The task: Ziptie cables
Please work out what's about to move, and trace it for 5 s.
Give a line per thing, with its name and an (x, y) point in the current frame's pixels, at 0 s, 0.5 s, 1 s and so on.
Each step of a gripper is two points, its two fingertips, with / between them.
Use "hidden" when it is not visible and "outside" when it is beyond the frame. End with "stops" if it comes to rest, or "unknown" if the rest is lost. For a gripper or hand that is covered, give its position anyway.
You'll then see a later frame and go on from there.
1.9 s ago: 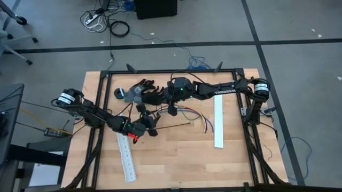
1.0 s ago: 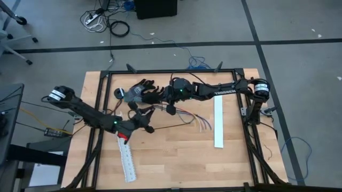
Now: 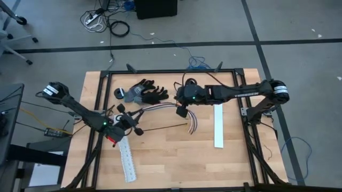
black zip tie: (177, 104) (174, 109) (173, 109) (170, 109) (167, 108) (165, 107) stops
robot's left gripper: (143, 110)/(144, 111) (143, 114)/(144, 115) (141, 112)/(145, 119) (149, 108)/(151, 116) (161, 101)/(163, 109) (164, 101)/(165, 108) (165, 104)/(165, 109) (165, 105)/(165, 108) stops
robot's right gripper: (174, 98)/(174, 98) (171, 106)/(171, 106) (171, 106)/(171, 106) (167, 105)/(167, 105) (163, 104)/(163, 104) (161, 104)/(161, 104) (161, 104)/(161, 104) (161, 104)/(161, 104) (160, 103)/(160, 103) (159, 102)/(159, 102) (159, 100)/(159, 100)

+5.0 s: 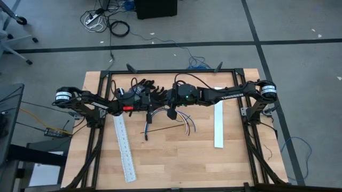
robot's left gripper: (165, 106)/(165, 106) (165, 106)/(165, 106) (165, 106)/(165, 108) (163, 102)/(164, 105) (161, 103)/(161, 106) (163, 100)/(164, 107) (163, 98)/(164, 106) (166, 99)/(166, 105) stops

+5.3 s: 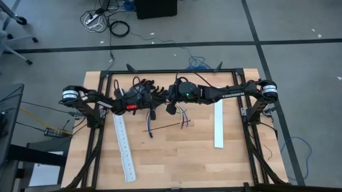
black zip tie: (165, 102) (166, 100) (167, 98) (167, 98) (167, 97) (167, 94) (167, 91) (167, 90) (168, 92) stops
robot's right gripper: (161, 94)/(161, 94) (166, 95)/(166, 95) (167, 95)/(167, 95) (167, 93)/(167, 93) (167, 90)/(167, 90) (167, 86)/(167, 86) (167, 80)/(167, 80) (168, 79)/(168, 79) (167, 85)/(167, 85) stops

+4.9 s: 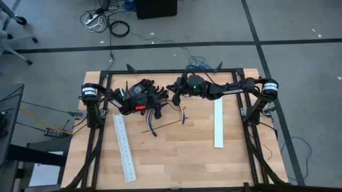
black zip tie: (167, 93) (167, 92) (167, 91) (167, 90) (166, 90) (166, 90) (166, 90) (166, 89) (164, 86) stops
robot's right gripper: (167, 86)/(167, 86) (166, 85)/(166, 85) (166, 83)/(166, 83) (166, 82)/(166, 82) (166, 81)/(166, 81) (165, 80)/(165, 80) (165, 80)/(165, 80) (173, 86)/(174, 82) (176, 122)/(177, 117) (187, 120)/(186, 115) (186, 119)/(185, 115)

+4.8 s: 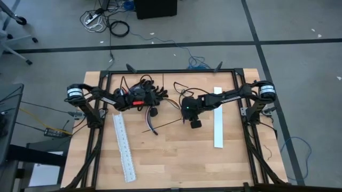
bundle of multicolored wires: (164, 107) (164, 107) (163, 109) (162, 110) (162, 113) (165, 116) stops
black zip tie: (163, 86) (163, 86) (163, 87) (163, 89) (164, 90) hidden hidden hidden (169, 93) stops
black zip tie: (165, 125) (165, 124) (179, 112) (197, 97) (201, 89) (185, 91) (177, 92) (174, 94) (171, 94) (169, 93) (165, 89)
black and gray work glove: (152, 97) (152, 97) (152, 97) (153, 98) (154, 99) (155, 101) stops
robot's left gripper: (163, 99)/(163, 99) (163, 99)/(163, 99) (163, 99)/(163, 99) (160, 103)/(160, 103) (162, 106)/(162, 106) (168, 108)/(168, 108) (166, 102)/(167, 107) (148, 92)/(151, 95) (149, 92)/(150, 93) (149, 91)/(149, 93) (153, 87)/(153, 89)
robot's right gripper: (187, 118)/(186, 114) (188, 119)/(188, 118) (192, 116)/(192, 116) (208, 105)/(208, 105) (213, 87)/(213, 87) (200, 96)/(200, 96) (198, 97)/(198, 97) (195, 97)/(195, 97) (190, 100)/(190, 100) (187, 100)/(187, 100) (185, 97)/(185, 97)

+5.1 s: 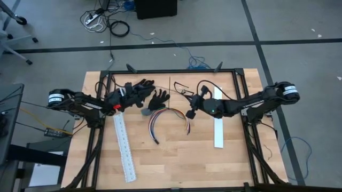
robot's left gripper: (153, 87)/(153, 89) (153, 87)/(154, 89) (151, 83)/(152, 85) (149, 81)/(150, 83) (148, 80)/(149, 82) (148, 80)/(149, 82) (148, 80)/(148, 81) (148, 80)/(148, 81) (149, 81)/(149, 81) (149, 82)/(149, 82) (153, 86)/(153, 86)
robot's right gripper: (185, 96)/(185, 96) (183, 96)/(183, 96) (183, 96)/(183, 96) (183, 96)/(183, 96) (183, 96)/(183, 96) (183, 96)/(183, 96) (183, 94)/(183, 94) (183, 94)/(183, 94) (183, 93)/(183, 93) (179, 98)/(179, 97) (176, 106)/(176, 100)

